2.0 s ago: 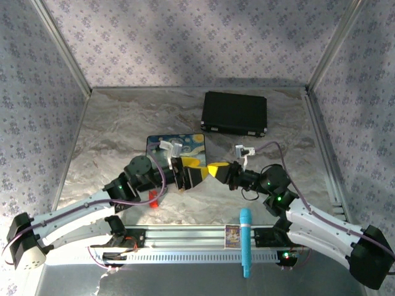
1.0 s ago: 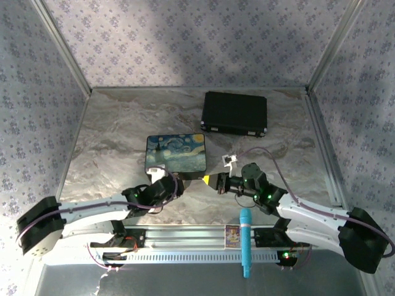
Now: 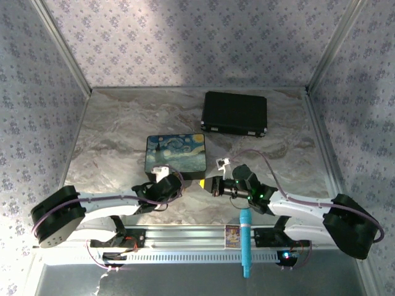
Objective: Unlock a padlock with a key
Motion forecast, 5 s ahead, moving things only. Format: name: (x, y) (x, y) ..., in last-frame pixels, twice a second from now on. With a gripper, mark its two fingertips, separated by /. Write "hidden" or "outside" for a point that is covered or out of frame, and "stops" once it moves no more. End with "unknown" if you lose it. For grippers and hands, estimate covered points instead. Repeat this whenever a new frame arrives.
brass padlock: hidden (184, 183) (183, 183) (183, 184) (181, 183) (180, 182) (178, 181) (175, 181) (172, 181) (172, 181) (177, 180)
robot's left gripper: (179, 184)/(179, 184) (182, 183)/(182, 183) (182, 181)/(182, 181) (181, 181)/(181, 181) (180, 181)/(180, 181) (179, 180)/(179, 180) (179, 179)/(179, 179) (171, 188)/(174, 184) (164, 187)/(171, 179) (164, 184)/(173, 176) (173, 178)/(179, 174)
robot's right gripper: (201, 182)/(201, 182) (202, 190)/(202, 190) (193, 194)/(194, 194) (192, 192)/(193, 192) (191, 188)/(192, 189) (189, 187)/(190, 187) (188, 184)/(188, 184) (184, 184)/(184, 184) (180, 185)/(180, 185) (186, 186)/(186, 186) (192, 184)/(192, 184)

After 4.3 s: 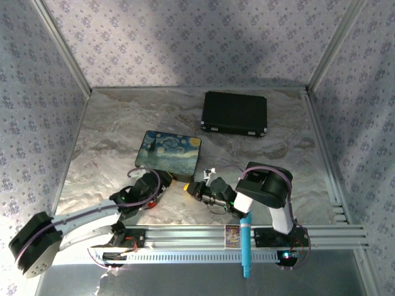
Starry Night tin box: (168, 156) (171, 155) (174, 154) (177, 152) stops
brass padlock: (170, 181) (175, 180) (179, 180) (184, 180) (186, 178) (186, 177) (186, 176) (186, 175) (185, 174) stops
small metal key: hidden hidden hidden (190, 186) (193, 183) (194, 182) (194, 181) (194, 181) (192, 179) (190, 177) (192, 176)
robot's left gripper: (163, 183)/(170, 175) (170, 180)/(178, 175) (180, 178)/(182, 177) (186, 179)/(187, 178) (189, 176)/(190, 175) (188, 174)/(188, 173) (188, 174)/(188, 173) (188, 174)/(189, 174) (188, 174)/(189, 173) stops
robot's right gripper: (185, 187)/(185, 187) (191, 185)/(191, 185) (193, 184)/(193, 184) (194, 185)/(194, 186) (197, 182)/(197, 182) (198, 182)/(198, 182) (196, 181)/(196, 181) (196, 181)/(196, 181) (195, 179)/(195, 179) (193, 177)/(193, 178) (191, 174)/(191, 174)

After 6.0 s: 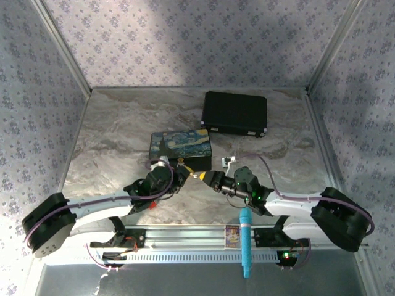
Starry Night tin box: (180, 151) (180, 153) (180, 155) (179, 155) (178, 156) (177, 157) (176, 158) (175, 159) (174, 160) stops
brass padlock: (188, 171) (187, 171) (187, 174) (186, 175) (184, 176) (182, 178) (180, 181) (178, 183) (176, 188) (175, 194) (175, 195)
small metal key: (196, 176) (195, 177) (195, 180) (192, 182) (190, 183) (188, 185) (186, 187) (184, 189) (182, 193) (181, 198) (181, 200)
robot's left gripper: (191, 170)/(191, 169) (191, 171)/(192, 170) (189, 174)/(189, 173) (187, 176)/(188, 175) (186, 176)/(186, 175) (185, 176)/(186, 175) (184, 174)/(185, 174) (185, 176)/(185, 175) (178, 187)/(179, 186) (178, 192)/(179, 191) (178, 194)/(179, 194)
robot's right gripper: (200, 175)/(202, 176) (198, 175)/(199, 176) (200, 179)/(205, 180) (199, 185)/(207, 177) (192, 187)/(197, 178) (188, 182)/(191, 177) (189, 179)/(189, 178) (190, 181)/(192, 177) (196, 175)/(208, 169) (198, 164)/(212, 163) (197, 160)/(210, 159)

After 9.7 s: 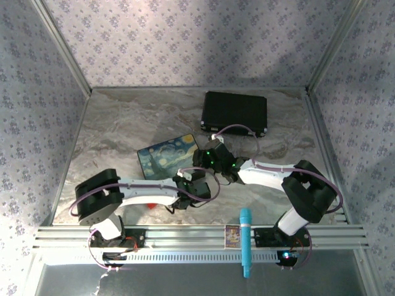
robot's left gripper: (174, 193)/(175, 194) (173, 193)/(176, 194) (177, 196)/(178, 196) (176, 196)/(180, 198) (178, 196)/(183, 197) (179, 200)/(184, 201) (173, 187)/(196, 193) (146, 174)/(170, 175) (141, 181)/(164, 180) stops
robot's right gripper: (196, 156)/(208, 157) (196, 156)/(207, 157) (196, 156)/(207, 157) (196, 156)/(207, 157) (195, 156)/(207, 157) (195, 156)/(207, 157) (199, 160)/(218, 161) (200, 175)/(220, 172) (174, 201)/(189, 194) (174, 200)/(184, 197) (176, 200)/(179, 199)

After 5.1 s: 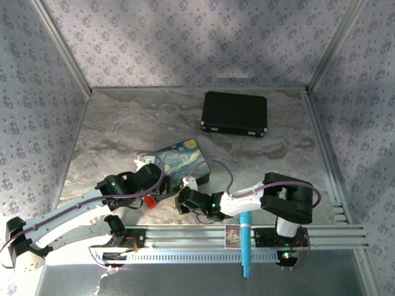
Starry Night tin box: (175, 168) (177, 166) (178, 165) (178, 163) (178, 162) (178, 162) (175, 159) (173, 155) (170, 149) stops
brass padlock: (178, 200) (180, 199) (183, 197) hidden hidden (194, 187) (204, 188) (214, 188) (230, 189) (236, 189) (236, 189)
small metal key: (174, 207) hidden hidden hidden hidden hidden hidden (213, 193) (230, 195) (238, 196) (240, 197)
robot's left gripper: (144, 178)/(167, 179) (158, 173)/(176, 185) (171, 174)/(181, 183) (172, 176)/(182, 184) (172, 175)/(181, 184) (172, 175)/(181, 184) (165, 172)/(179, 184) (154, 163)/(172, 176) (150, 154)/(168, 165) (147, 149)/(167, 160) (121, 136)/(147, 134)
robot's right gripper: (177, 200)/(179, 200) (180, 200)/(181, 199) (183, 196)/(184, 196) (186, 192)/(186, 192) (190, 185)/(191, 185) (195, 182)/(196, 182) (201, 185)/(201, 185) (219, 187)/(219, 187) (233, 189)/(236, 189) (235, 188)/(244, 186) (238, 160)/(260, 158)

